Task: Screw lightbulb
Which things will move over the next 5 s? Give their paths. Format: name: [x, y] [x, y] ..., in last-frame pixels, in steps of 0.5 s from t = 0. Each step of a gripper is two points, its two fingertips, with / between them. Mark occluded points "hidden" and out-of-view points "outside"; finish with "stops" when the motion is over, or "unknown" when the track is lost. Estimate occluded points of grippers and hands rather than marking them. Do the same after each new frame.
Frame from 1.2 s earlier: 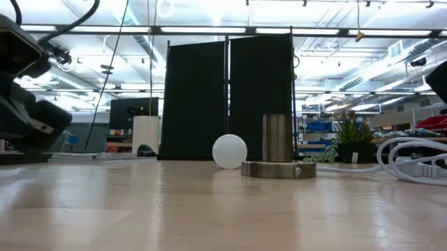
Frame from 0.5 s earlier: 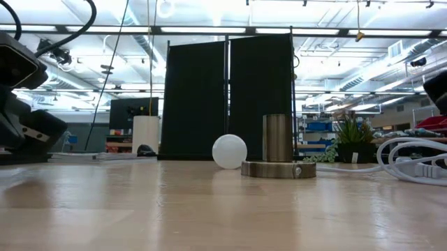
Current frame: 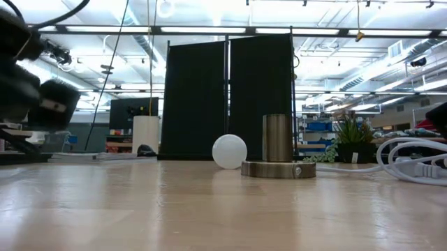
robot's left gripper: [37, 117]/[34, 116] [57, 49]/[54, 47] [56, 13]/[53, 11] outside [36, 29]/[34, 28] [40, 33]/[38, 32] [46, 24]/[44, 23] stops

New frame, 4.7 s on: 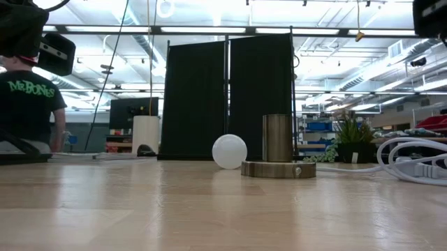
robot's right gripper: outside outside outside [353, 40]/[352, 42] [348, 62]/[347, 63] stops

